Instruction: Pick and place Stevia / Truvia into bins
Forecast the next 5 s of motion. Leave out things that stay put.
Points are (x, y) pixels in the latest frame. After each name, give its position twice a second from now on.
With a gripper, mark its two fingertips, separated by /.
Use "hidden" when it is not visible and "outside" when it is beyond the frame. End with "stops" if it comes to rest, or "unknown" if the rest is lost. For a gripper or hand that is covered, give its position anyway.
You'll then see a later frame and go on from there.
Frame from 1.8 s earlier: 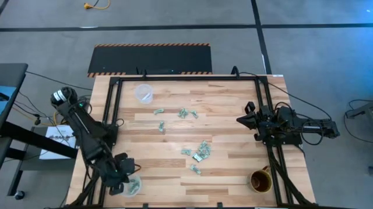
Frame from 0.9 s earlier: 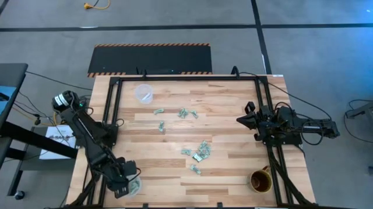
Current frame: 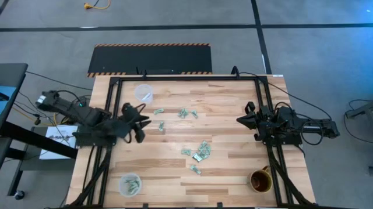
green sweetener packet: (161, 126) (161, 126) hidden hidden hidden hidden hidden hidden hidden hidden (161, 136)
robot's left gripper: (150, 118)/(151, 121) (158, 113)/(160, 115) (160, 121)/(162, 124) (161, 123)/(163, 125) (162, 123)/(163, 125) (161, 124)/(165, 128) (160, 122)/(165, 129) (154, 119)/(159, 126) (155, 123)/(160, 129) (159, 125)/(161, 127) (162, 131)/(162, 131)

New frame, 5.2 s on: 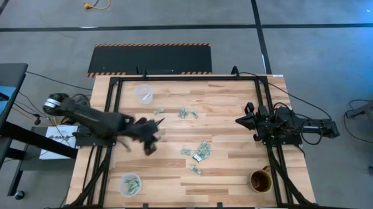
green sweetener packet: (161, 136) hidden hidden hidden hidden (131, 183) stops
robot's left gripper: (157, 140)/(157, 141) (132, 175)/(132, 175) (126, 188)/(126, 189) (131, 185)/(132, 188) (147, 176)/(147, 181) (174, 137)/(174, 142) (182, 142)/(182, 147) (186, 144)/(185, 148) (183, 144)/(182, 148) (185, 145)/(184, 153) (185, 146)/(185, 155)

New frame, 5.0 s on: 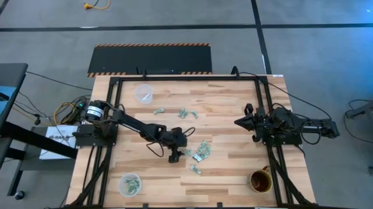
green sweetener packet: (187, 152) (189, 152) (189, 153) (185, 155) (167, 162) (149, 169) (138, 175) (136, 178) (133, 182) stops
robot's left gripper: (185, 146)/(185, 155) (188, 143)/(187, 152) (190, 150)/(186, 157) (189, 150)/(187, 154) (187, 152)/(187, 152) (157, 159)/(157, 159) (130, 179)/(130, 179) (127, 185)/(127, 185) (128, 181)/(128, 183) (145, 164)/(145, 169) (180, 151)/(178, 156)

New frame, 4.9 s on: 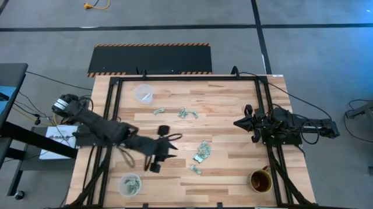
green sweetener packet: (195, 169) (195, 169) (195, 169) (196, 170) (196, 170) (196, 170) (195, 169) hidden hidden hidden (132, 184)
robot's left gripper: (177, 150)/(176, 155) (189, 157)/(187, 162) (195, 161)/(192, 167) (197, 168)/(192, 176) (198, 168)/(194, 175) (197, 167)/(194, 173) (194, 171)/(194, 171) (168, 165)/(168, 165) (133, 182)/(133, 182) (130, 184)/(130, 184) (127, 182)/(127, 183)

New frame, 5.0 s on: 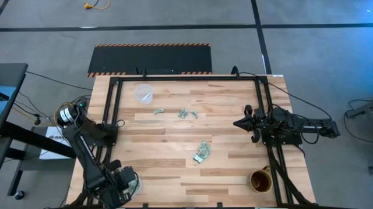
robot's left gripper: (127, 182)/(127, 183) (130, 183)/(132, 188) (143, 136)/(144, 142) (166, 133)/(166, 134) (170, 118)/(170, 118) (155, 112)/(155, 112) (151, 106)/(151, 106) (150, 107)/(150, 107) (150, 108)/(150, 108) (148, 111)/(148, 111) (148, 111)/(148, 111)
robot's right gripper: (233, 124)/(233, 124) (233, 124)/(233, 124) (233, 124)/(233, 124) (234, 121)/(234, 121) (245, 108)/(245, 108) (233, 99)/(233, 99) (212, 101)/(212, 101) (197, 106)/(197, 106) (193, 113)/(195, 111) (193, 117)/(195, 114) (194, 116)/(196, 114)

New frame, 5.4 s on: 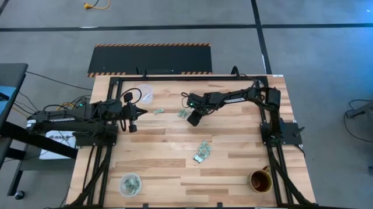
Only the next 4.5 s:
green sweetener packet: hidden hidden hidden hidden hidden hidden (181, 131) (167, 147) (146, 173) (138, 183)
robot's left gripper: (148, 111)/(148, 111) (148, 111)/(148, 111) (148, 111)/(148, 111) (148, 111)/(148, 111) (148, 111)/(148, 111) (148, 112)/(148, 112) (148, 112)/(148, 112) (146, 122)/(146, 122) stops
robot's right gripper: (194, 116)/(196, 114) (195, 115)/(195, 115) (195, 115)/(195, 115) (195, 116)/(195, 116) (196, 117)/(196, 117) (197, 118)/(197, 118) (190, 123)/(190, 123) (170, 146)/(170, 146) (150, 179)/(150, 179) (141, 183)/(141, 183)

